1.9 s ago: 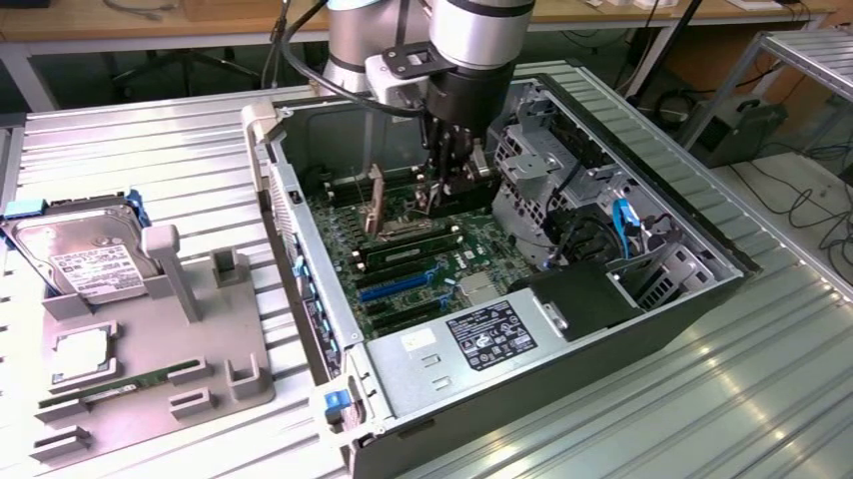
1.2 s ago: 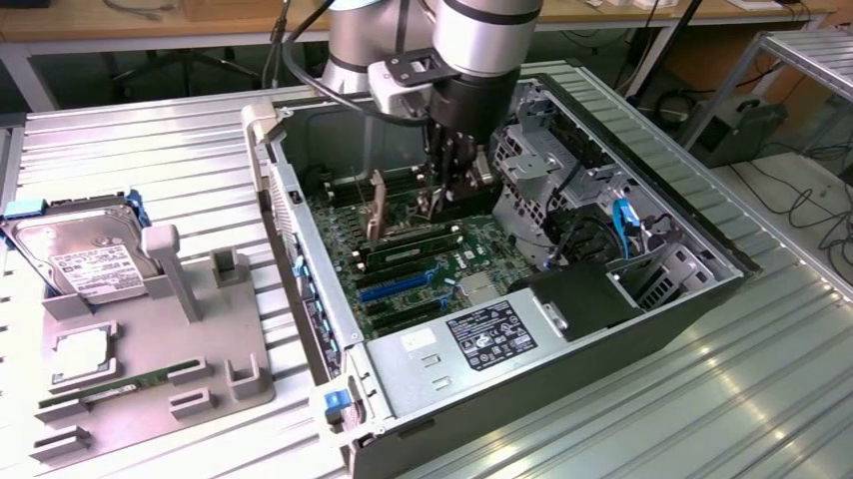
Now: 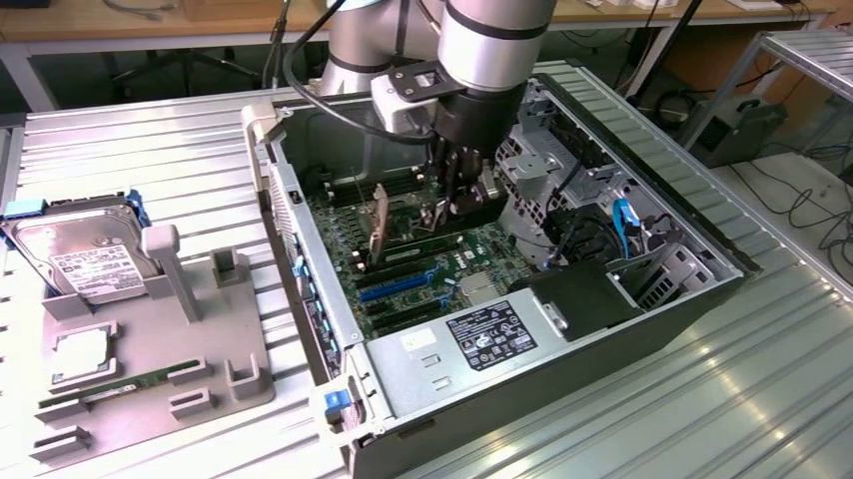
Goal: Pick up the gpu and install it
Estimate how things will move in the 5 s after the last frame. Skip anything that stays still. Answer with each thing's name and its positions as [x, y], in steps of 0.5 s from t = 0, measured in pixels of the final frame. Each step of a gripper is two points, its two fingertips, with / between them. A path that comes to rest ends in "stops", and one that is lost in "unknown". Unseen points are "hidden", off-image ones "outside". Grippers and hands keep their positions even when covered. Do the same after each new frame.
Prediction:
graphics card: [439, 224] [435, 231] [430, 237] [424, 240] [417, 243] [410, 247] [404, 250] [401, 253] [399, 257] stops
gripper: [443, 207]/[450, 218] [441, 214]/[448, 225] [436, 220]/[442, 231] [429, 228]/[435, 239] [420, 232]/[426, 244] [410, 236]/[416, 248] [405, 237]/[411, 249] [401, 240]/[407, 252] [398, 246]/[404, 258] [395, 250]/[400, 262] [391, 254]/[397, 266]

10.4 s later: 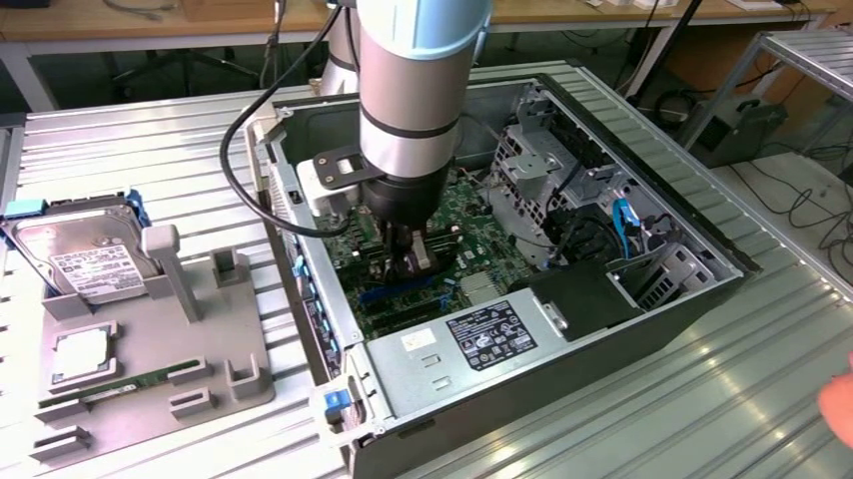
gripper: [391, 263]/[396, 274] [390, 267]/[395, 279] [390, 268]/[395, 280] [389, 265]/[397, 283] [388, 258]/[399, 284] [389, 244]/[401, 270] [404, 247]/[410, 261] [420, 250]/[421, 250] [421, 250]/[421, 250] [416, 251]/[417, 251] [395, 257]/[396, 258]

